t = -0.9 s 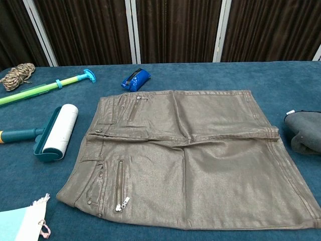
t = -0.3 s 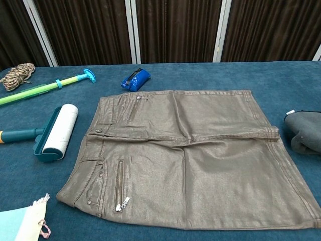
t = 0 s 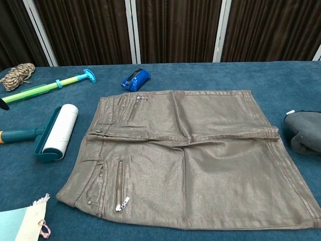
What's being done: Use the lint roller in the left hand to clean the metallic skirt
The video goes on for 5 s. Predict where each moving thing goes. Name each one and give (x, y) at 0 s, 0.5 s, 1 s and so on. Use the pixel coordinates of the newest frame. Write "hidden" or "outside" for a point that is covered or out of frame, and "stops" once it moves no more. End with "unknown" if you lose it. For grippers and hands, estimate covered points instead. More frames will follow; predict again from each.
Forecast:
teal lint roller: (48, 133) (48, 133) (49, 133) (56, 123) (87, 113) (137, 140) (160, 158) (130, 140) (108, 129) (131, 143) (163, 160)
robot's left hand: outside (25, 129) (32, 133) (22, 116) (51, 90) (111, 110) (143, 132) (113, 118) (80, 105) (103, 120) (143, 141)

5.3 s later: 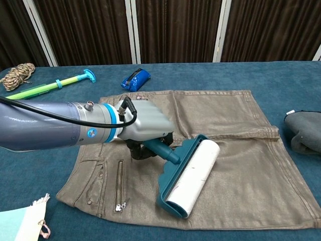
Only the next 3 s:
teal lint roller: (182, 170) (145, 152) (125, 143) (144, 152) (155, 158) (102, 133) (57, 125)
robot's left hand: (153, 144) (109, 124) (81, 108) (105, 124) (117, 131) (66, 103) (1, 97)

